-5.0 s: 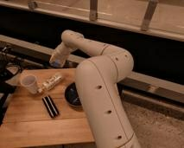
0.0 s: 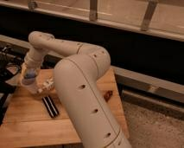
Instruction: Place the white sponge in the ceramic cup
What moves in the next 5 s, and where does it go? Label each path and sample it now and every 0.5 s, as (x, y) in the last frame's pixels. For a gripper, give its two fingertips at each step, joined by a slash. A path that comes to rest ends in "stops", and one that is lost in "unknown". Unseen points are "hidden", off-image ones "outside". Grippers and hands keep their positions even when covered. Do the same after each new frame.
blue and white sponge: (30, 75) (30, 75) (29, 76) (29, 76) (28, 77) (28, 77) (27, 78) (27, 78) (26, 79) (23, 80) (28, 79)
robot's right gripper: (27, 77)/(29, 77) (26, 78)/(27, 78) (25, 79)/(26, 79) (24, 80)/(26, 80) (24, 80)/(25, 80) (24, 81)/(25, 80) (23, 81)/(25, 81) (21, 81)/(25, 81) (16, 82)/(29, 80) (13, 83)/(32, 80) (12, 81)/(34, 79)

